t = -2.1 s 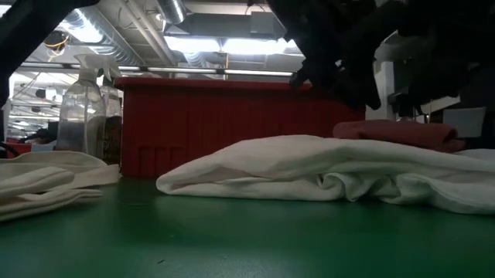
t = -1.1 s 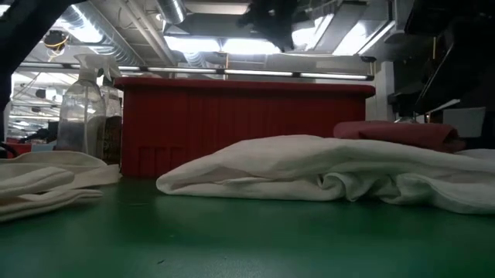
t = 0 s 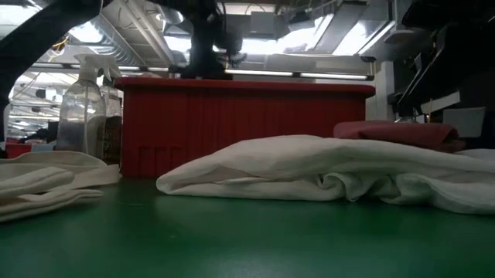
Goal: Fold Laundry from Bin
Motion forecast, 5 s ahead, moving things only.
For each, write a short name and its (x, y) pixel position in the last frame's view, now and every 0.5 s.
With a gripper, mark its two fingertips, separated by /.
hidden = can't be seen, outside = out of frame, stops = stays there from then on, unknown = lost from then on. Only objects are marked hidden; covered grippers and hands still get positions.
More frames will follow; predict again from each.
pale pink cloth: hidden hidden hidden (221, 93) (234, 71) (299, 48) (319, 41) (340, 34) (339, 43) (347, 54) (377, 63)
robot's left gripper: (192, 107)/(198, 109) (186, 122)/(189, 124) (198, 115)/(198, 115) (229, 71)/(230, 71) (266, 23)/(266, 23) outside outside outside outside outside outside
robot's right gripper: (414, 93)/(405, 101) (413, 93)/(404, 101) (413, 93)/(404, 101) (413, 94)/(404, 101) (403, 26)/(391, 39) outside outside outside outside outside outside

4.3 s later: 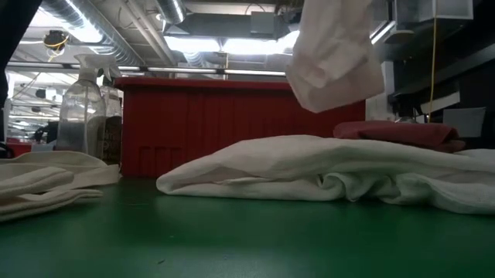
pale pink cloth: (335, 51) (365, 59) (396, 68) (420, 74) (420, 74) (420, 74) (421, 74) (421, 74) (420, 75) (412, 70) (401, 64)
robot's left gripper: outside outside (317, 28)/(330, 12) (320, 106)/(337, 93) (314, 135)/(330, 123) (314, 134)/(330, 123) (329, 148)/(345, 136) (342, 134)/(349, 127) (347, 130)/(352, 126) (350, 127)/(350, 127) (355, 64)/(355, 64)

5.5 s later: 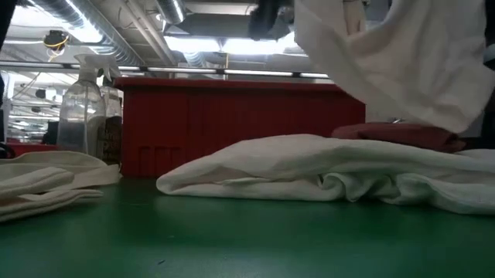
pale pink cloth: (404, 56) (399, 59) (394, 101) (389, 135) (384, 136) (378, 144) (374, 153) (372, 159) (378, 164) stops
robot's left gripper: outside outside (287, 17)/(287, 17) (271, 72)/(271, 72) (254, 79)/(254, 79) (252, 73)/(252, 73) (253, 88)/(253, 88) (252, 95)/(252, 95) (249, 111)/(256, 112) (311, 49)/(324, 38) (397, 22)/outside
robot's right gripper: outside outside outside (448, 46)/(448, 47) (462, 80)/(462, 81) (473, 100)/(473, 100) (487, 108)/(486, 108) outside/(493, 106) outside outside outside

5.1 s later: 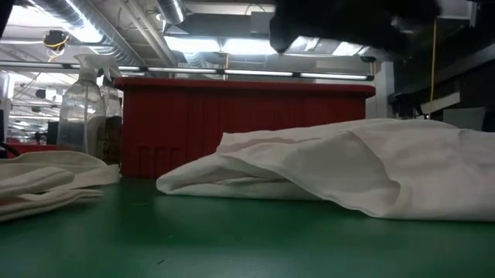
pale pink cloth: (379, 164) (379, 164) (376, 162) (373, 159) (379, 131) (392, 111) (381, 115) (375, 119) (375, 122) (373, 125) (368, 129)
robot's left gripper: (406, 48)/(433, 24) (413, 182)/(435, 192) (389, 206)/(407, 215) (396, 218)/(397, 218) (445, 105)/(446, 105) (396, 65)/(397, 65) (350, 92)/(350, 92) (336, 110)/(338, 110) (327, 109)/(339, 110) (353, 79)/(367, 71) (361, 112)/(376, 107)
robot's right gripper: outside outside outside outside outside outside outside outside/(493, 58) outside/(481, 53) stops

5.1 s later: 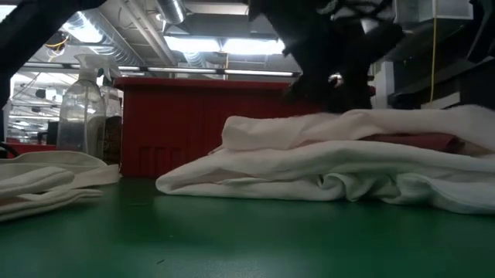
pale pink cloth: (367, 130) (367, 132) (367, 130) (367, 130) (367, 130) (367, 130) (367, 130) (369, 129) (381, 115) (367, 110) (348, 122)
robot's left gripper: (357, 124)/(372, 120) (363, 113)/(377, 107) (323, 67)/(332, 57) (261, 71)/(262, 66) (270, 69)/(274, 65) (270, 69)/(275, 65) (273, 68)/(278, 64) (275, 68)/(280, 64) (274, 68)/(280, 63) (265, 69)/(270, 65) (267, 69)/(272, 65)
robot's right gripper: outside/(481, 53) outside/(481, 52) (475, 5)/(458, 19) (466, 75)/(457, 81) (451, 126)/(452, 133) (461, 152)/(464, 160) (468, 149)/(469, 159) (482, 145)/(482, 146) (442, 78)/(442, 79) (384, 46)/(384, 47) (349, 83)/(349, 84)

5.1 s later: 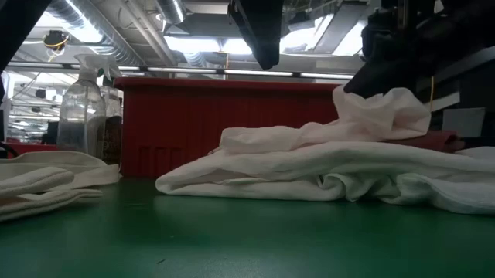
robot's left gripper: (267, 69)/(272, 65) (279, 66)/(286, 61) (298, 61)/(307, 54) (338, 70)/(352, 63) (345, 118)/(361, 116) (330, 148)/(344, 150) (359, 111)/(376, 106) (349, 115)/(364, 112) (334, 136)/(347, 136) (314, 110)/(325, 106) (244, 107)/(247, 104)
robot's right gripper: (347, 87)/(347, 87) (346, 87)/(346, 88) (345, 78)/(347, 95) (365, 7)/(359, 37) (422, 74)/(408, 95) (436, 139)/(421, 148) (426, 75)/(407, 93) (391, 96)/(383, 99) (396, 121)/(389, 120) (394, 112)/(386, 113) (405, 105)/(393, 109)

